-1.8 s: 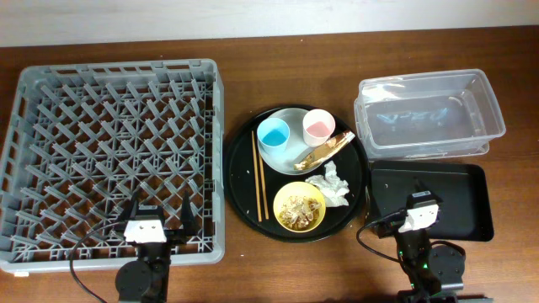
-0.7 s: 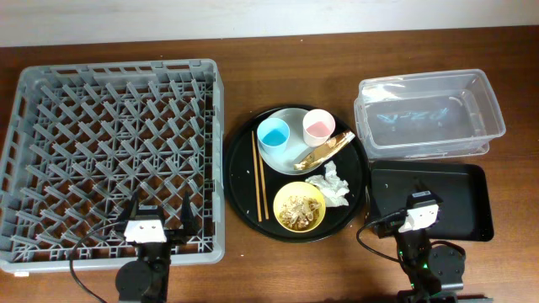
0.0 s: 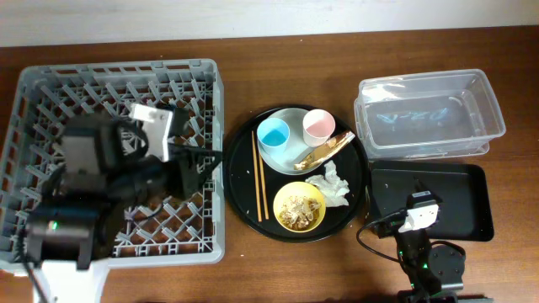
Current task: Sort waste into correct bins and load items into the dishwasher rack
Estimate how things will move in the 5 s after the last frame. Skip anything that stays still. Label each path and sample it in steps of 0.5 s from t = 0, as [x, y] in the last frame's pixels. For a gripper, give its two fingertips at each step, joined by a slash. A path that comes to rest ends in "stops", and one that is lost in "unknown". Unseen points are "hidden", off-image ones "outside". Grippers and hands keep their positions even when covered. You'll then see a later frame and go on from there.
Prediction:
wooden chopstick: [256, 176] [256, 176] [256, 176] [255, 176] [254, 168] [220, 156] [207, 156] [211, 161] stops
wooden chopstick: [263, 175] [263, 175] [263, 175] [263, 175] [263, 175] [263, 175] [263, 175] [263, 175] [263, 175] [263, 176] [229, 152]
robot's left gripper: [204, 151]/[222, 156] [248, 174]/[259, 174] [253, 179]/[260, 179] [251, 181]/[258, 181] [254, 176]/[254, 176] [196, 149]/[196, 149] [193, 148]/[213, 147] [264, 179]/[269, 179] [259, 189]/[267, 188] [261, 189]/[266, 188] [241, 152]/[241, 152]

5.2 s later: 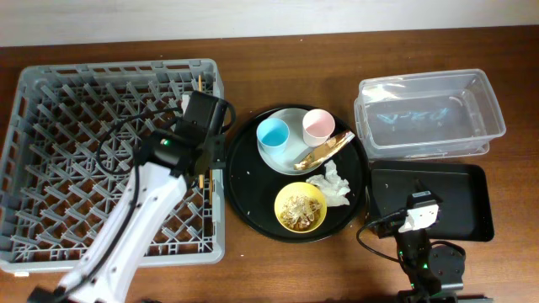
wooden chopstick: [200, 131] [205, 151] stops
blue cup: [273, 135] [273, 135] [273, 135] [273, 135] hidden hidden hidden hidden [326, 120] [307, 118] [295, 126]
robot's left gripper: [200, 149]/[200, 149] [186, 158]/[208, 157] [159, 147]/[211, 143] [157, 161]/[209, 158] [157, 161]/[209, 158] [157, 161]/[209, 158] [157, 161]/[209, 158] [157, 161]/[209, 158] [190, 133]/[238, 143] [268, 116]/[281, 149] [274, 120]/[271, 159]
robot's right gripper: [367, 187]/[411, 178] [367, 187]/[411, 178] [362, 186]/[406, 172] [379, 156]/[428, 139] [294, 143]/[312, 135] [253, 147]/[268, 137] [260, 149]/[267, 144] [264, 139]/[264, 139] [331, 124]/[331, 124] [323, 133]/[323, 133] [308, 144]/[308, 143]

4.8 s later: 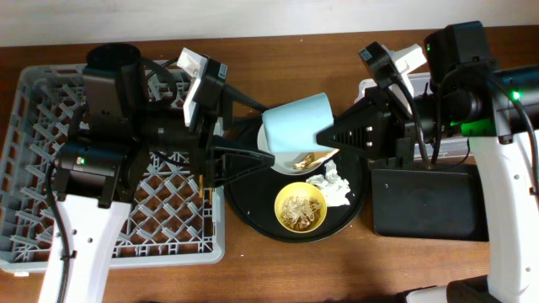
blue cup: [298, 124] [291, 130] [237, 111] [203, 101] [192, 106] [191, 120] stops
pink cup: hidden hidden [318, 127] [318, 127] [318, 127] [318, 127] hidden hidden [314, 141] [304, 142] [289, 143]
robot's left gripper: [273, 116]/[272, 158] [275, 123]/[273, 155] [245, 108]/[249, 127] [168, 110]/[189, 105] [180, 112]/[202, 110] [167, 122]/[205, 118] [147, 128]/[195, 124] [148, 139]/[196, 134] [212, 118]/[240, 134] [266, 137]/[266, 177] [272, 141]/[268, 181]
robot's right gripper: [319, 137]/[319, 137] [297, 150]/[297, 149] [327, 143]/[312, 99] [364, 121]/[402, 116] [364, 122]/[402, 117] [366, 125]/[404, 121] [299, 131]/[312, 126] [301, 137]/[306, 135] [333, 107]/[333, 106] [328, 163]/[328, 163] [317, 152]/[317, 152]

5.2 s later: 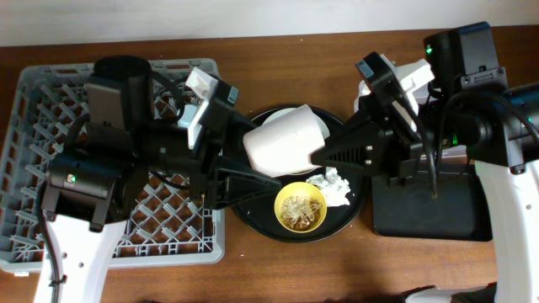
pink cup: [285, 142] [285, 141] [282, 142] [284, 142] [280, 151] [259, 154] [200, 157] [193, 175] [191, 186] stops
robot's left gripper: [282, 148]/[277, 186] [283, 131]/[286, 173] [287, 136]/[290, 181] [291, 147]/[295, 174] [269, 155]/[285, 174] [267, 153]/[284, 171] [182, 158]/[208, 157] [160, 153]/[193, 148] [156, 153]/[198, 146] [134, 193]/[185, 184] [134, 193]/[185, 184]
robot's right gripper: [313, 155]/[313, 155] [310, 156]/[310, 155] [308, 147]/[308, 146] [319, 157]/[303, 115] [298, 107]/[298, 106] [276, 127]/[276, 127] [356, 135]/[363, 134] [357, 138]/[367, 135] [352, 139]/[372, 135] [260, 215]/[277, 206] [261, 226]/[271, 220]

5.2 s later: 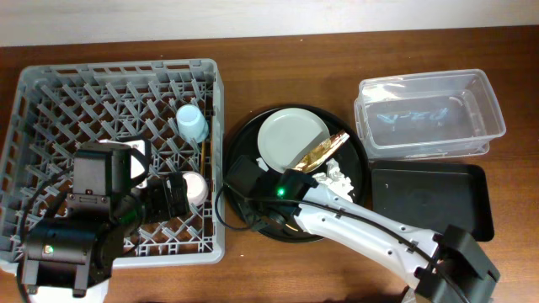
yellow bowl: [301, 207] [303, 206] [337, 189] [393, 162] [420, 176] [393, 182] [274, 200] [266, 203] stops
food scraps: hidden hidden hidden [394, 168] [430, 209] stops
crumpled white napkin: [334, 183] [334, 183] [332, 185] [328, 189] [328, 189] [328, 189] [328, 189] [328, 189] hidden [417, 118] [417, 118]
robot's right gripper: [247, 213]/[269, 202] [276, 216]/[281, 214] [280, 218]/[280, 218] [359, 156]/[359, 156] [430, 172]/[430, 172] [427, 159]/[427, 159] [243, 211]/[247, 209] [308, 202]/[343, 194] [406, 98]/[445, 106] [319, 137]/[342, 147] [319, 151]/[334, 163]

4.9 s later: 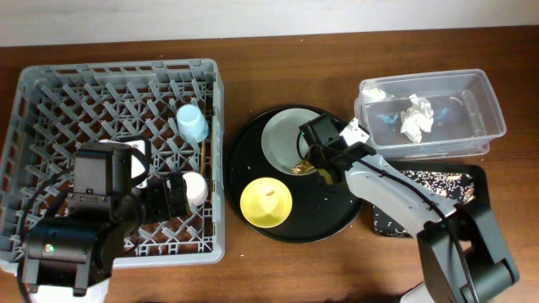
yellow bowl: [266, 203] [266, 203] [266, 203] [266, 203] [266, 203] [267, 204] [273, 196] [291, 169] [369, 154] [351, 113] [184, 39]
gold wrapper: [322, 156] [356, 128] [409, 126] [429, 137] stops
robot's left gripper: [134, 193]/[184, 185] [134, 193]/[184, 185] [134, 193]/[184, 185] [122, 190]/[174, 180] [256, 204]/[273, 209] [278, 214]/[286, 218] [289, 176]/[289, 176] [307, 199]/[307, 199] [394, 146]/[394, 146] [402, 139]/[402, 139] [150, 66]/[150, 66]
robot's right gripper: [319, 151]/[334, 163] [333, 151]/[333, 151] [439, 106]/[454, 136] [504, 186]/[537, 227] [485, 205]/[522, 247] stops

